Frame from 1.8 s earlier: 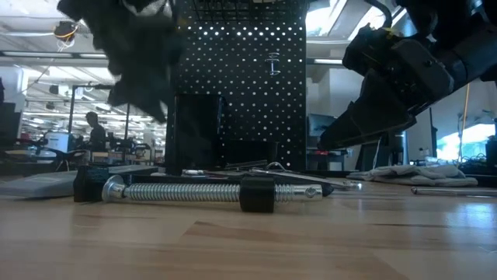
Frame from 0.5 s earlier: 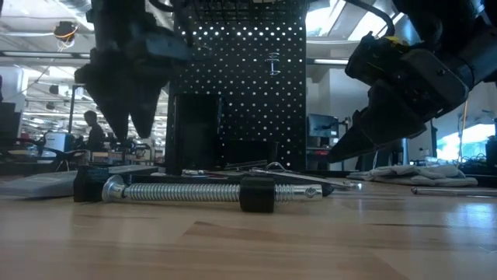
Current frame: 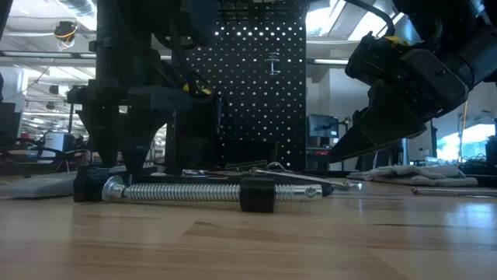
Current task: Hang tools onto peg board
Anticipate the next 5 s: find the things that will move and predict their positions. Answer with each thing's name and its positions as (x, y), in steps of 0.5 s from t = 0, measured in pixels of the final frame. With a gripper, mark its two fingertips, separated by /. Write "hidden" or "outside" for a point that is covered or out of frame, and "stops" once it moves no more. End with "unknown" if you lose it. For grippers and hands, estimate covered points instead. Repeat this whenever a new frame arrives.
grey spirit level: (76, 180) (78, 180) (64, 181) (52, 180) (50, 177) (51, 176) (51, 176) (53, 176) (89, 120) (125, 65) (156, 31)
robot's left gripper: (114, 166)/(136, 174) (110, 178)/(130, 185) (102, 175)/(120, 183) (102, 165)/(126, 168) (87, 166)/(112, 170) (65, 156)/(91, 162) (61, 179)/(85, 185) (66, 182)/(83, 186) (102, 147)/(118, 147) (165, 35)/(179, 25) (157, 14)/(171, 7)

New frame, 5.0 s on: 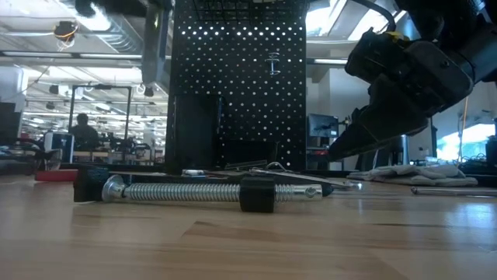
grey spirit level: (156, 31) (141, 37) (158, 46) (177, 49) (196, 52) (208, 51) (214, 47) (221, 43) (222, 56) (221, 80) (219, 100)
robot's left gripper: (157, 14)/(171, 7) (150, 18)/(162, 9) (182, 17)/(192, 11) (212, 22)/(225, 18) (212, 22)/(225, 18) (190, 8)/outside (136, 12)/outside (137, 12)/outside (139, 9)/outside (141, 10)/outside (140, 13)/outside
robot's right gripper: (332, 147)/(326, 155) (306, 89)/(300, 109) outside outside outside outside outside (228, 1)/(231, 3) (227, 31)/(230, 32) (226, 58)/(229, 61) (226, 39)/(238, 48)

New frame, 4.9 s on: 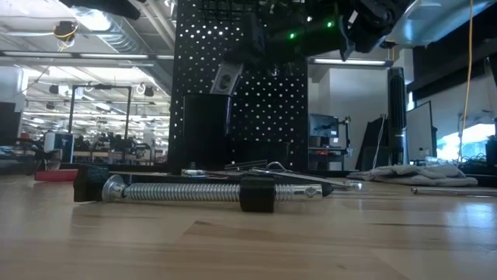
robot's left gripper: (140, 13)/outside (140, 15)/outside (161, 75)/(156, 51) (199, 68)/(194, 19) (183, 101)/(184, 55) (178, 90)/(170, 47) (172, 90)/(164, 43) (162, 123)/(162, 97) (167, 151)/(165, 140) (178, 138)/(181, 125) (186, 139)/(192, 128)
robot's right gripper: (225, 51)/(235, 58) outside/(276, 9) outside/(344, 19) (369, 35)/(344, 61) (356, 24)/(334, 51) (365, 40)/(339, 68) (390, 31)/(355, 67) (349, 104)/(329, 109) (335, 108)/(321, 114) (328, 120)/(315, 126) (312, 135)/(299, 141)

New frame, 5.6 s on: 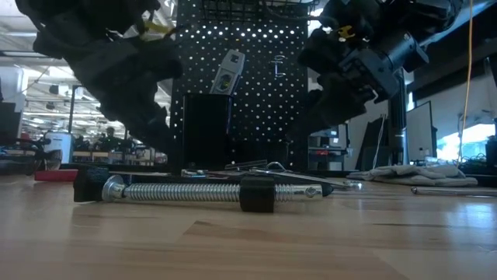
black-handled pliers: (242, 182) (243, 182) (241, 179) (220, 170) (216, 177) stops
robot's left gripper: (179, 158)/(174, 150) (179, 195)/(168, 197) (174, 201)/(167, 204) (165, 178)/(159, 177) (166, 165)/(166, 164) (165, 172)/(163, 169) (166, 173)/(165, 169) (168, 172)/(167, 168) (174, 168)/(173, 165) (174, 168)/(173, 165) (175, 165)/(175, 162)
robot's right gripper: (296, 130)/(286, 135) (293, 128)/(285, 133) (292, 129)/(284, 133) (288, 115)/(279, 124) (280, 102)/(270, 110) (260, 152)/(253, 157) (264, 184)/(260, 183) (273, 180)/(266, 185) (271, 193)/(266, 190) (261, 211)/(256, 203) (259, 213)/(257, 206)

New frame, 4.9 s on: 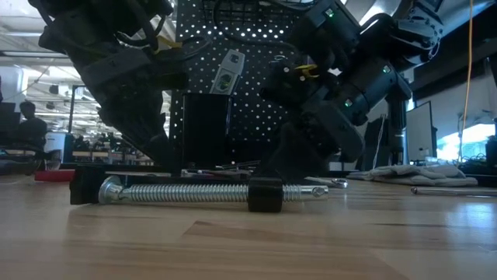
black-handled pliers: (214, 180) (212, 171) (207, 135) (207, 134) (209, 135) (219, 161) (222, 173) (222, 173) (215, 150) (208, 120) (215, 100)
robot's left gripper: (175, 168)/(174, 165) (156, 121)/(152, 113) (128, 121)/(123, 115) (138, 138)/(123, 142) (162, 129)/(152, 137) (173, 120)/(168, 128) (164, 135)/(163, 136) (164, 137)/(163, 138) (160, 134)/(159, 132) (152, 93)/(150, 84) (144, 89)/(147, 76)
robot's right gripper: (259, 214)/(257, 206) (258, 162)/(256, 161) (257, 127)/(256, 132) (256, 123)/(255, 130) (254, 120)/(254, 128) (251, 107)/(252, 119) (252, 126)/(253, 132) (255, 184)/(257, 182) (256, 180)/(256, 179) (255, 114)/(256, 115) (277, 95)/(278, 96)

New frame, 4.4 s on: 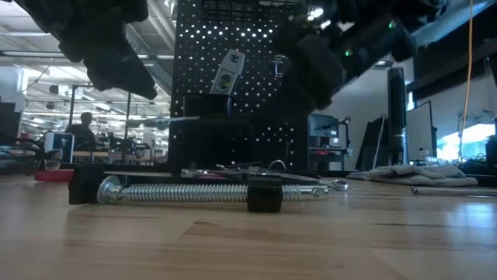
black-handled pliers: (207, 122) (214, 103) (222, 84) (225, 72) (222, 71) (220, 71) (213, 75) (203, 73) (199, 56) (196, 51) (198, 77)
robot's left gripper: (154, 94)/(153, 86) (141, 90)/(143, 78) (159, 81)/(163, 66) (171, 67)/(175, 51) (191, 75)/(195, 61) (198, 79)/(202, 70) (199, 55)/(199, 53) (192, 26)/(192, 24) (190, 3)/(191, 1) outside (189, 17)/(190, 16)
robot's right gripper: (253, 119)/(253, 120) (276, 96)/(277, 97) (281, 92)/(282, 93) (278, 82)/(279, 83) (270, 79)/(271, 81) (269, 77)/(271, 78) (268, 64)/(271, 73) (272, 73)/(277, 77) (227, 86)/(227, 86) (245, 89)/(245, 90) (248, 95)/(248, 96)

